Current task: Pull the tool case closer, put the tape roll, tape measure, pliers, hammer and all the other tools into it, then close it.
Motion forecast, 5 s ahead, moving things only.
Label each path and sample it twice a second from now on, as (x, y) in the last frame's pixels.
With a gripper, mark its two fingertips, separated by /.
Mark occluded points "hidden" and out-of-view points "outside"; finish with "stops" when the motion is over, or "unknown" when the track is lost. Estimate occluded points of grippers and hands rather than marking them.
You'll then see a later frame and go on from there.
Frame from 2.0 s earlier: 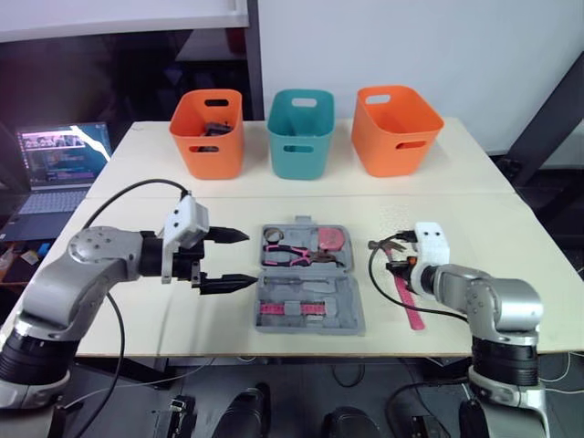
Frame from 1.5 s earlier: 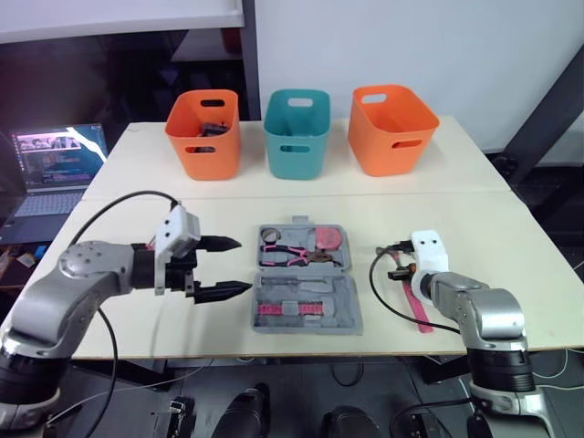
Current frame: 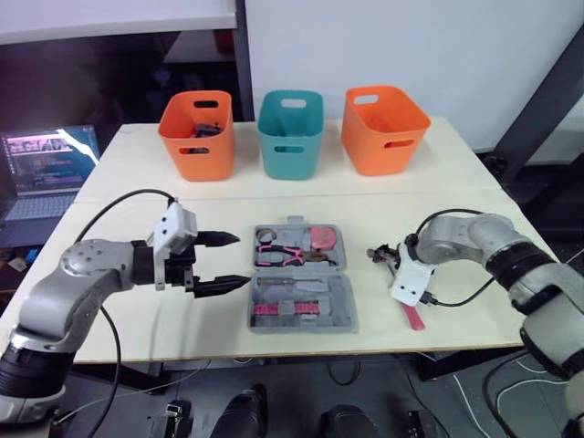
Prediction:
pink-handled hammer: (401, 287) (384, 281) (408, 277) (398, 267) (396, 266) (398, 266) (401, 264) (339, 272) (304, 285) (295, 291) (294, 290)
left gripper: (240, 240)/(251, 279) (241, 238)/(253, 278) (243, 235)/(254, 275) (243, 235)/(254, 274) (243, 236)/(254, 275) (244, 237)/(254, 276) (242, 242)/(252, 281) (209, 256)/(222, 293) (195, 265)/(209, 301) stops
right gripper: (383, 248)/(393, 266) (384, 241)/(387, 258) (438, 295)/(429, 293) (413, 276)/(402, 281) (409, 275)/(398, 280) (410, 275)/(400, 282) (413, 273)/(407, 278) (361, 272)/(357, 280) (329, 281)/(327, 289) (319, 286)/(317, 295) (317, 285)/(315, 295)

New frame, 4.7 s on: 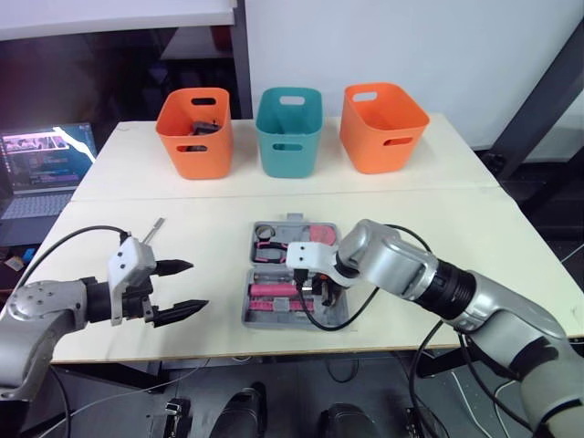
left gripper: (193, 266)/(209, 302) (199, 270)/(214, 308) (205, 275)/(218, 313) (209, 270)/(220, 309) (215, 270)/(225, 308) (215, 270)/(225, 308) (214, 268)/(224, 307) (206, 266)/(217, 301) (104, 257)/(138, 274) (79, 268)/(119, 273) (86, 264)/(128, 266)
right gripper: (318, 286)/(315, 295) (317, 284)/(314, 295) (317, 283)/(314, 295) (304, 236)/(295, 261) (289, 277)/(288, 281) (289, 284)/(288, 287) (289, 287)/(288, 291) (317, 246)/(317, 250) (431, 266)/(401, 283) (408, 253)/(381, 275) (341, 222)/(326, 256)

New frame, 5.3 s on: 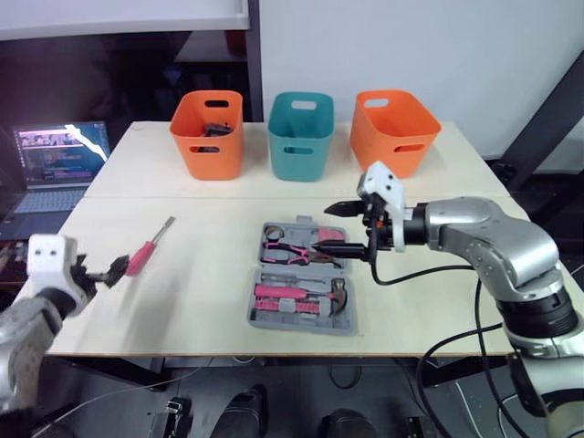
pink-handled screwdriver: (142, 250) (142, 250) (142, 250) (154, 244) (172, 266) (182, 286) (180, 288) (186, 246) (248, 267) (266, 276) (286, 306)
left gripper: (86, 255)/(129, 255) (123, 237)/(159, 240) (133, 245)/(164, 249) (148, 241)/(166, 243) (170, 262)/(181, 265) (176, 278)/(200, 284) (175, 283)/(191, 286) (182, 244)/(192, 248) (244, 263)/(249, 272) (262, 272)/(265, 283) (284, 298)/(281, 310)
right gripper: (324, 212)/(311, 245) (337, 213)/(320, 247) (353, 212)/(334, 245) (353, 214)/(333, 249) (351, 220)/(329, 254) (347, 223)/(325, 258) (347, 221)/(325, 256) (350, 227)/(329, 261) (376, 251)/(356, 285) (390, 266)/(368, 301) (392, 281)/(370, 320)

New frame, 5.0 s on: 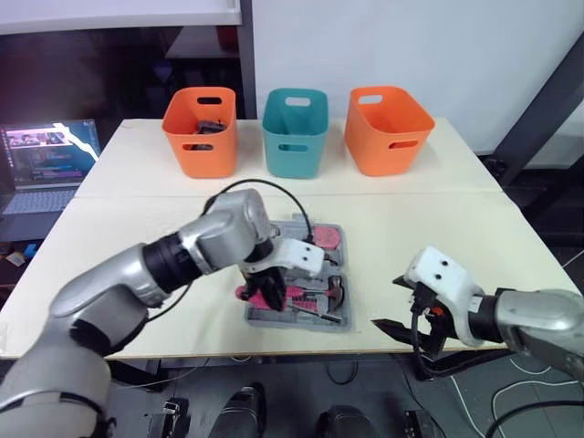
pink-handled screwdriver: (286, 306) (285, 310) (292, 310) (295, 315) (299, 315) stops
left gripper: (284, 298)/(281, 310) (283, 305)/(280, 317) (291, 305)/(289, 316) (295, 310)/(293, 321) (299, 306)/(299, 326) (295, 288)/(294, 314) (303, 280)/(304, 288) (298, 303)/(299, 307) (273, 284)/(274, 288) (253, 264)/(254, 267) (254, 262)/(255, 265)
right gripper: (392, 281)/(370, 320) (382, 281)/(361, 320) (382, 276)/(360, 315) (384, 274)/(361, 312) (386, 271)/(364, 308) (384, 274)/(364, 312) (377, 272)/(360, 312) (374, 268)/(357, 308) (382, 274)/(367, 303) (382, 271)/(374, 285) (366, 261)/(365, 265)

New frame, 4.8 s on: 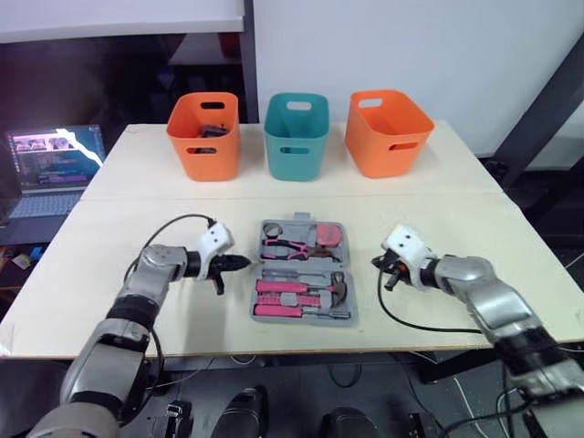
grey tool case: (304, 274) (306, 277) (309, 283) (310, 301) (308, 310) (310, 305) (314, 293) stops
pink-handled hammer: (304, 287) (306, 291) (309, 299) (311, 317) (310, 328) (312, 323) (314, 310) (312, 308) stops
pink-handled screwdriver: (301, 313) (304, 317) (307, 325) (308, 347) (309, 360) (312, 354) (313, 339) (310, 336) stops
left gripper: (250, 260)/(251, 263) (259, 265)/(260, 267) (267, 272)/(268, 274) (268, 288)/(268, 290) (265, 301)/(265, 303) (267, 297)/(267, 300) (270, 284)/(270, 287) (266, 280)/(266, 283) (254, 281)/(255, 284) (282, 315)/(282, 319) (292, 319)/(292, 323)
right gripper: (372, 259)/(371, 263) (358, 265)/(357, 268) (347, 273)/(346, 276) (351, 291)/(350, 294) (349, 297)/(348, 300) (350, 292)/(349, 295) (351, 283)/(350, 286) (354, 282)/(353, 284) (364, 274)/(364, 276) (357, 259)/(356, 262) (334, 245)/(333, 248)

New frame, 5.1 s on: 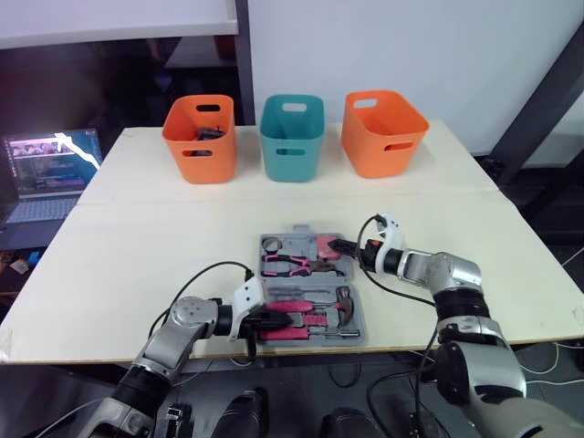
left gripper: (293, 318)/(293, 322) (291, 318)/(291, 322) (289, 315)/(289, 319) (282, 303)/(282, 307) (274, 292)/(274, 295) (273, 290)/(273, 292) (283, 308)/(283, 311) (294, 326)/(294, 329) (293, 324)/(293, 328) (296, 324)/(296, 328) (276, 288)/(276, 292)
right gripper: (328, 243)/(328, 245) (327, 248)/(327, 251) (329, 255)/(328, 258) (338, 266)/(337, 269) (347, 278)/(346, 281) (350, 279)/(350, 282) (344, 258)/(343, 261) (338, 237)/(337, 240) (323, 239)/(322, 241) (330, 234)/(329, 236) (333, 234)/(332, 236)

